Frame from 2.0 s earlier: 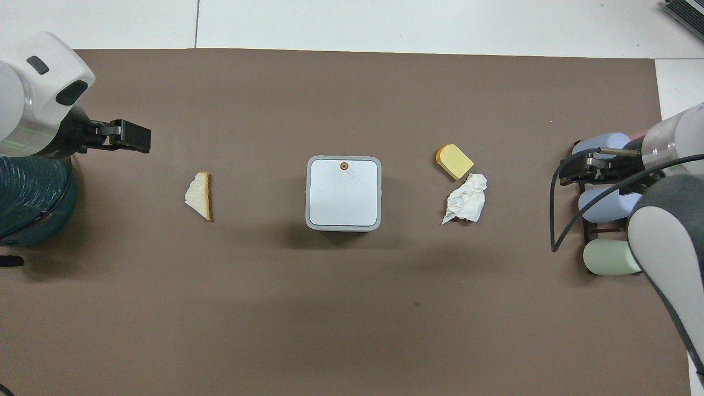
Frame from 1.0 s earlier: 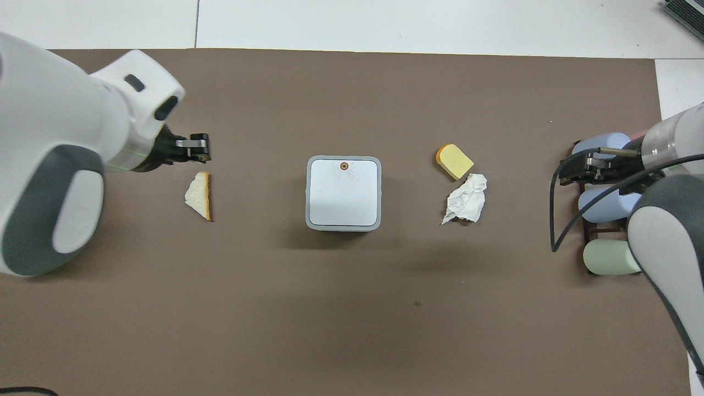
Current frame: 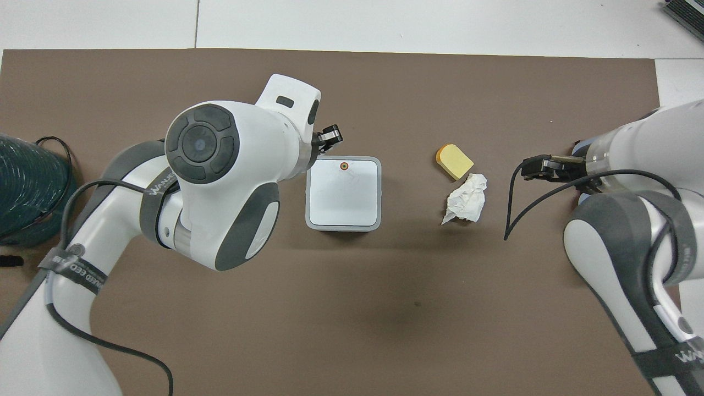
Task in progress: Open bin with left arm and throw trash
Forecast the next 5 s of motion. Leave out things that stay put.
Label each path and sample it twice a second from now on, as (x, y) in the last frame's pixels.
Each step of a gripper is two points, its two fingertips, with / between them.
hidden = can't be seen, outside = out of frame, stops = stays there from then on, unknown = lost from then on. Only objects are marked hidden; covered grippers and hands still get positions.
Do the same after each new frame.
white bin lid: (343, 192) (343, 192) (343, 192) (343, 216) stops
crumpled white paper: (465, 200) (465, 200) (465, 200) (471, 197) (472, 188) (399, 168) (346, 185) (338, 186) (341, 185) stops
triangular bread slice: hidden hidden hidden hidden (199, 196) (199, 196) (199, 196) (200, 196) (201, 193) (212, 182) (260, 175)
robot's left gripper: (341, 158)/(341, 158) (348, 172)/(347, 172) (345, 174)/(345, 174) (284, 155)/(284, 155) (218, 142)/(214, 144) (193, 155)/(165, 153) (212, 181)/(182, 176) (212, 194)/(190, 190) (207, 191)/(198, 190) (226, 168)/(218, 168) (277, 169)/(269, 170)
robot's right gripper: (544, 183)/(500, 176) (510, 187)/(472, 182) (498, 198)/(467, 194) (480, 194)/(478, 193) (452, 181)/(451, 181) (410, 166)/(409, 165) (363, 179)/(362, 179) (374, 190)/(348, 172) (427, 168)/(387, 151) (474, 161)/(433, 157) (481, 170)/(443, 171)

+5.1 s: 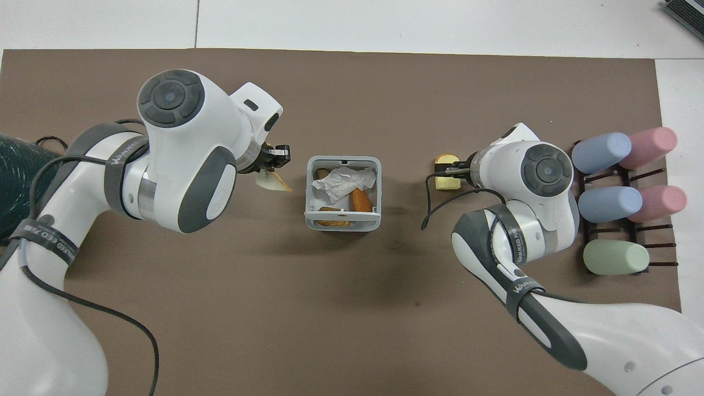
triangular bread slice: (272, 174) (319, 195) (336, 197) stops
yellow cake piece: (448, 173) (448, 173) (450, 171) (447, 157) (414, 155) (379, 164) (357, 174) (343, 182) stops
robot's left gripper: (289, 173)/(280, 175) (330, 192)/(322, 194) (347, 184)/(314, 192) (338, 176)/(296, 187) (233, 146)/(186, 156) (132, 147)/(76, 151) (131, 150)/(71, 152) (136, 150)/(78, 152) (136, 157)/(79, 158) stops
robot's right gripper: (475, 172)/(438, 173) (465, 176)/(439, 177) (454, 173)/(449, 173) (451, 161)/(447, 161) (411, 161)/(407, 160) (364, 175)/(360, 174) (365, 185)/(340, 174) (371, 188)/(331, 171) (388, 177)/(347, 162) (482, 163)/(436, 153) (573, 169)/(520, 163)

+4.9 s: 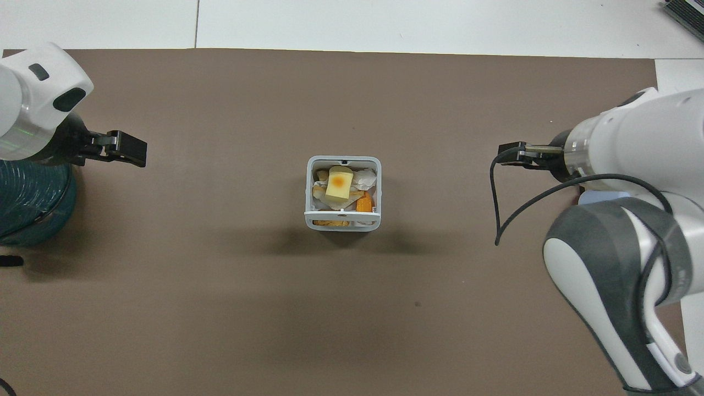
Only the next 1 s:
robot's right gripper: (558, 167)/(507, 160) (610, 169)/(553, 162) (617, 169)/(560, 166)

